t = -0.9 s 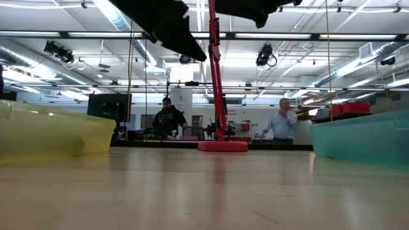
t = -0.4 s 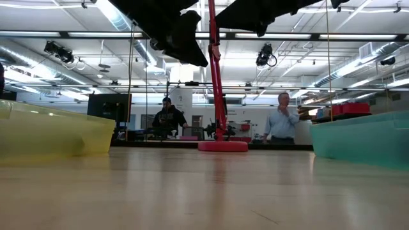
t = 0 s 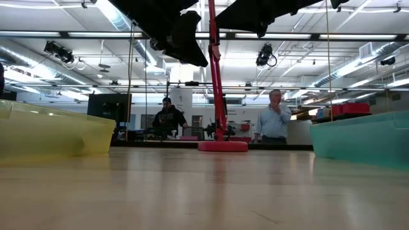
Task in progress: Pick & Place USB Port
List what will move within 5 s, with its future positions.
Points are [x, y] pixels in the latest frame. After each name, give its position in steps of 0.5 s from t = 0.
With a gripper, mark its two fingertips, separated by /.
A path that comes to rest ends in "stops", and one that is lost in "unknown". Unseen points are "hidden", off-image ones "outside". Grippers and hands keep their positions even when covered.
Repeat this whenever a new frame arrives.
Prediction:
robot's left gripper: [200, 64]/[206, 65] [197, 58]/[203, 58] [140, 66]/[141, 64] [111, 103]/[112, 103] [110, 63]/[112, 58] [108, 70]/[112, 65] stops
robot's right gripper: [215, 20]/[216, 25] [218, 15]/[220, 19] [278, 25]/[276, 30] [304, 79]/[301, 81] [317, 43]/[314, 48] [324, 23]/[321, 29] stops

